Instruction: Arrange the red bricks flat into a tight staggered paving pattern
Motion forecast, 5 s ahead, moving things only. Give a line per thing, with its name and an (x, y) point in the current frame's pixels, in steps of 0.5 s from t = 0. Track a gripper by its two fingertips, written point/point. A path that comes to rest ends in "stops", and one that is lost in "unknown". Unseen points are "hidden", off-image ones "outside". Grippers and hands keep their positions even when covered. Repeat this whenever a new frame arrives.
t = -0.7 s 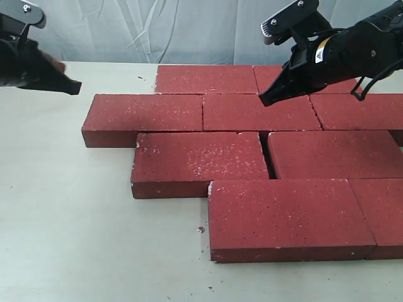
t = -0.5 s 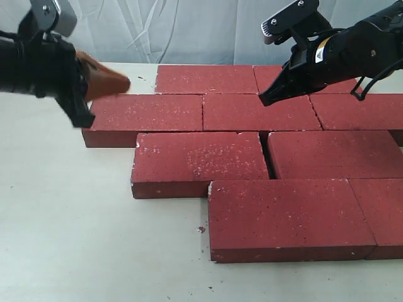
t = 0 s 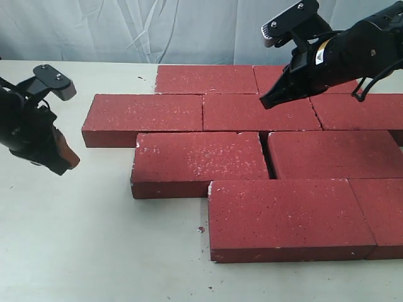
robot's left gripper: (75, 163)/(75, 163) (105, 167)/(105, 167) (135, 166)/(135, 166) (143, 165)/(143, 165) (128, 157)/(128, 157) (93, 118)/(93, 118) (11, 94)/(12, 94) (8, 62)/(9, 63) outside outside outside
robot's right gripper: (286, 86)/(286, 86) (291, 92)/(291, 92) (292, 90)/(292, 90) (291, 89)/(291, 89) (284, 84)/(284, 84) (312, 83)/(312, 83) (402, 81)/(402, 81) outside outside outside outside

